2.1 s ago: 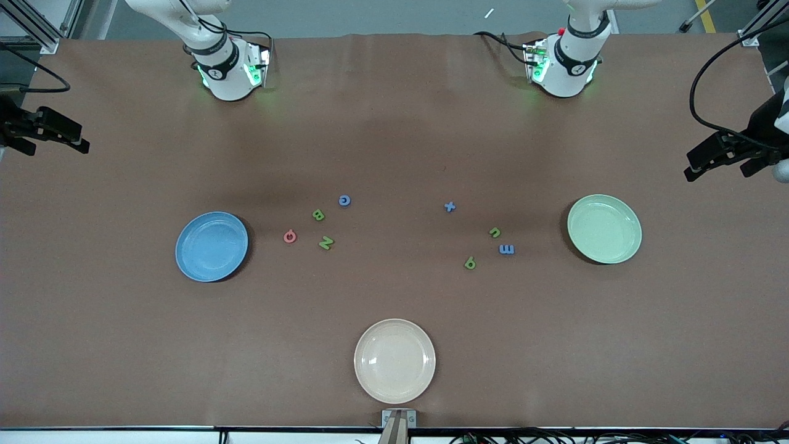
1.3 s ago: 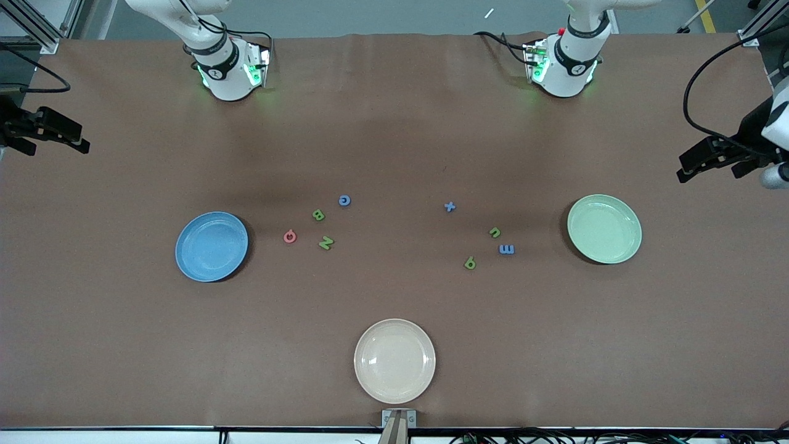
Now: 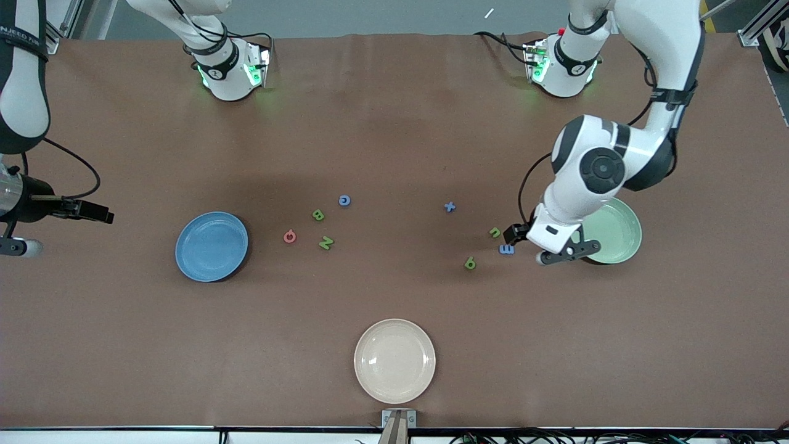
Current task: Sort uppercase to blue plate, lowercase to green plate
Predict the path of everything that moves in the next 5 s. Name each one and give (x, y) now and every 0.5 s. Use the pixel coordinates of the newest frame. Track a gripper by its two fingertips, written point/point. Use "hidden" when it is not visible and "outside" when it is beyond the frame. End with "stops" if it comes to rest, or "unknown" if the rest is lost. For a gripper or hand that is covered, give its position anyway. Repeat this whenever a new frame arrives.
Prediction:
robot's left gripper: (512, 242)/(546, 234) (496, 241)/(528, 237) (495, 248)/(526, 247) (494, 251)/(522, 250) (497, 252)/(517, 251) (501, 253)/(514, 252) (516, 250)/(529, 249) (568, 225)/(583, 227) (593, 221)/(608, 223) (596, 221)/(610, 223) (596, 220)/(614, 224)
robot's right gripper: (70, 215)/(111, 219) (125, 221)/(157, 235) (189, 218)/(219, 233) (234, 230)/(265, 240) (255, 239)/(285, 247) (271, 238)/(300, 245) (277, 232)/(304, 238) (280, 232)/(303, 237) (280, 233)/(302, 238) (280, 235)/(301, 239) (285, 237)/(296, 240)

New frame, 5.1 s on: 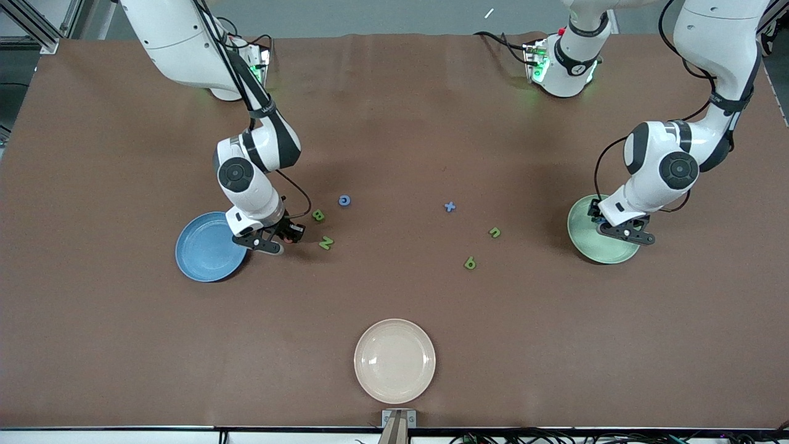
red letter Q: (290, 237) hidden hidden hidden (217, 239) stops
green letter N: (325, 243) (325, 243) (325, 243) (325, 243) (325, 243) (325, 243) (325, 243) (325, 243) (319, 241) (308, 238) hidden
robot's left gripper: (595, 220)/(616, 225) (566, 230)/(600, 234) (521, 239)/(549, 226) (489, 242)/(510, 221) (484, 242)/(503, 224) (486, 240)/(497, 230) (490, 239)/(496, 234) (519, 237)/(527, 232) (569, 225)/(578, 223) (594, 229)/(603, 228) (610, 233)/(619, 233)
robot's right gripper: (285, 237)/(296, 240) (262, 238)/(274, 241) (212, 238)/(224, 241) (205, 237)/(224, 241) (234, 229)/(262, 241) (298, 225)/(324, 240) (313, 237)/(334, 248) (317, 235)/(336, 246) (322, 238)/(331, 243) (304, 231)/(314, 237) (246, 226)/(258, 231)

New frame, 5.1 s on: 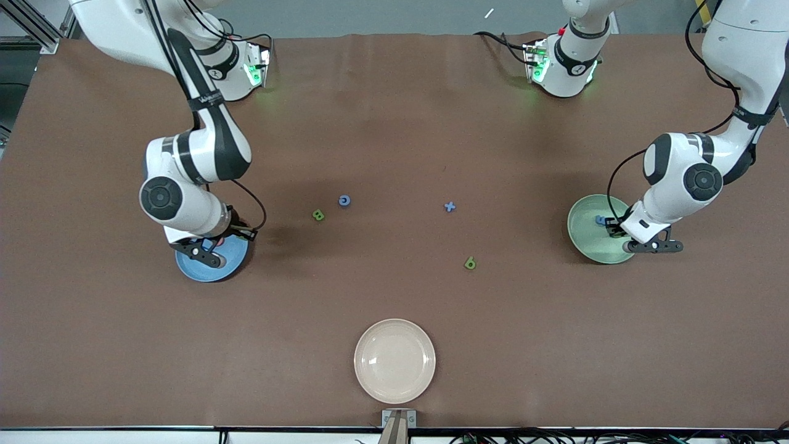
robot's left gripper: (612, 234)/(621, 234) (608, 236)/(628, 236) (585, 224)/(621, 225) (519, 237)/(554, 234) (477, 259)/(511, 259) (464, 268)/(494, 272) (461, 264)/(487, 270) (462, 262)/(480, 267) (467, 264)/(476, 266) (470, 266)/(480, 268) (506, 259)/(516, 261)
robot's right gripper: (240, 228)/(251, 233) (217, 235)/(228, 240) (225, 240)/(235, 245) (221, 229)/(247, 241) (288, 213)/(312, 231) (303, 211)/(321, 233) (311, 207)/(328, 227) (316, 210)/(327, 223) (314, 210)/(321, 218) (261, 211)/(271, 217) (201, 218)/(212, 223)

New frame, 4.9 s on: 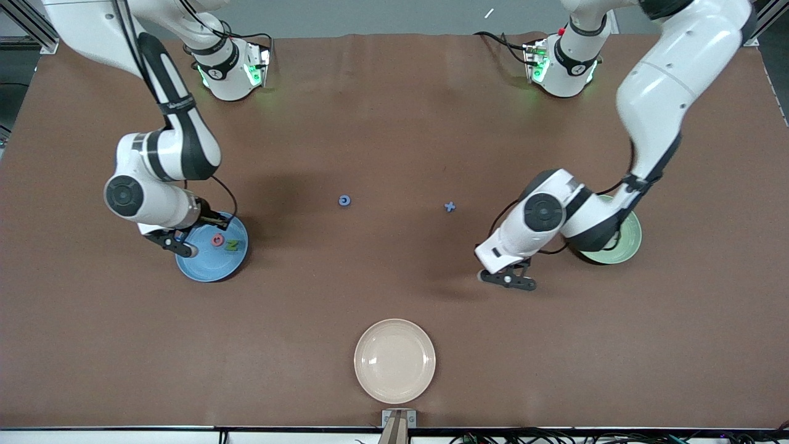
robot's left gripper: (489, 264)/(499, 266) (544, 244)/(554, 247) (583, 229)/(593, 232) (586, 222)/(595, 226) (584, 219)/(593, 223) (584, 218)/(599, 224) (573, 221)/(605, 232) (533, 219)/(567, 220) (473, 213)/(502, 200) (447, 216)/(473, 199) (441, 217)/(465, 203)
robot's right gripper: (216, 216)/(227, 221) (194, 226)/(204, 230) (192, 225)/(213, 234) (213, 206)/(242, 219) (301, 194)/(326, 210) (323, 192)/(346, 206) (332, 188)/(353, 201) (336, 190)/(352, 200) (339, 194)/(349, 200) (306, 200)/(316, 206) (223, 219)/(234, 223)

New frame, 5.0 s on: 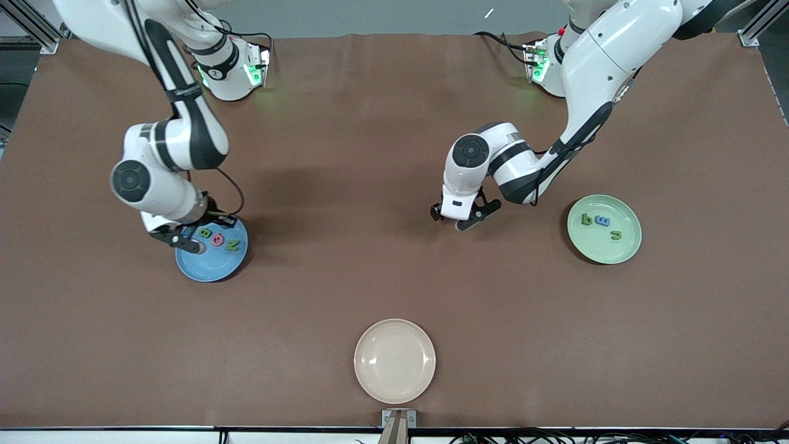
robot's left gripper: (441, 217)/(465, 203) (443, 217)/(460, 206) (443, 216)/(459, 207) (442, 215)/(456, 206) (442, 213)/(453, 207) (443, 212)/(450, 208) (458, 227)/(466, 224) (508, 250)/(518, 247) (561, 251)/(571, 249) (587, 243)/(596, 242) (593, 243)/(603, 241)
robot's right gripper: (222, 219)/(233, 224) (184, 232)/(195, 236) (186, 244)/(197, 247) (200, 249)/(211, 253) (192, 236)/(222, 246) (163, 219)/(197, 223) (95, 184)/(134, 185) (37, 178)/(84, 179) (20, 180)/(70, 182) (4, 160)/(55, 163) (29, 158)/(80, 157)

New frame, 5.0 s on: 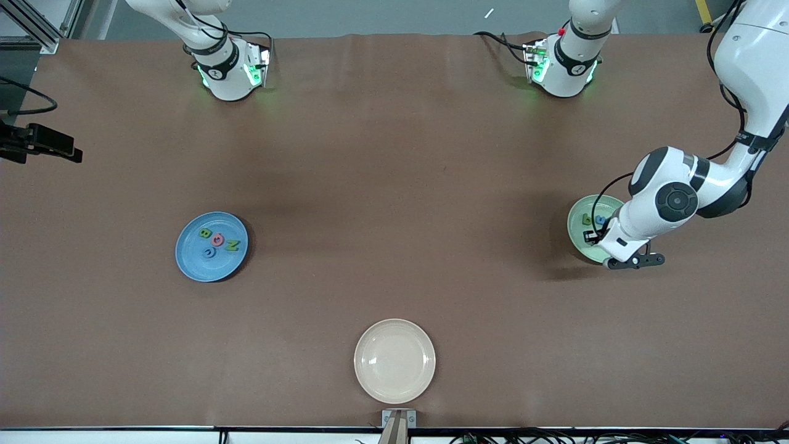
robot's left gripper: (593, 243)/(603, 241) (594, 242)/(604, 242) (593, 243)/(606, 241) (589, 248)/(622, 245) (598, 252)/(634, 247) (599, 259)/(634, 254) (582, 260)/(617, 256) (584, 252)/(623, 248) (608, 237)/(650, 234) (655, 204)/(701, 202) (685, 161)/(738, 160)
robot's right gripper: (29, 158)/(80, 157) (34, 157)/(85, 155) (35, 155)/(85, 154) (37, 152)/(86, 151) (38, 147)/(86, 148) (34, 145)/(82, 145) (31, 141)/(80, 140) (32, 138)/(80, 138) (37, 136)/(85, 136) stops

